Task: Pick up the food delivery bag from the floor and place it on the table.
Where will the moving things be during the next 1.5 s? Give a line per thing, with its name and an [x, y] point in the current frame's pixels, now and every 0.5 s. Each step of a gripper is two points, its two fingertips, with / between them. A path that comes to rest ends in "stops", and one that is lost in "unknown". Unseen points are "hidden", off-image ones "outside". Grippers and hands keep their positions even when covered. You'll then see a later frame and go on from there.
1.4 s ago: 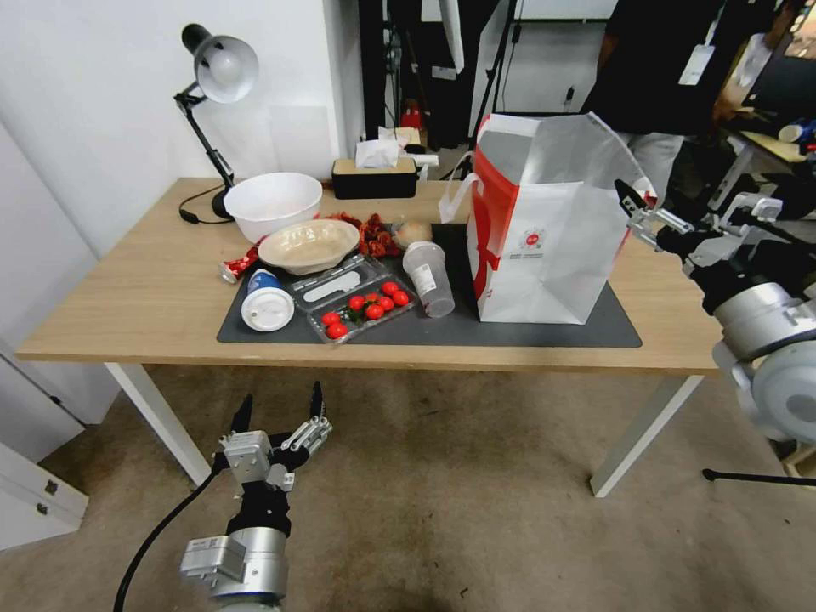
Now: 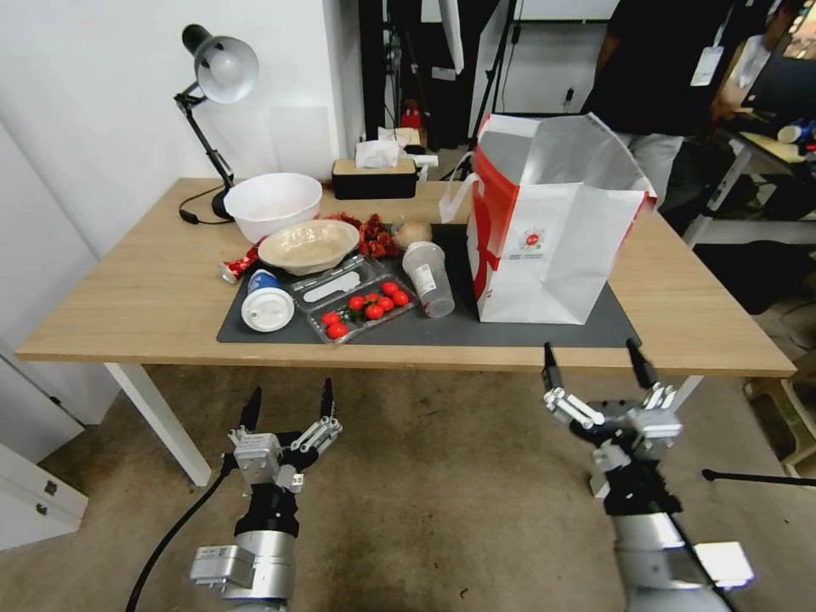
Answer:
robot's right gripper: [629, 340]/[550, 344] [605, 364]/[527, 364] [595, 373]/[519, 373] [591, 384]/[517, 382]

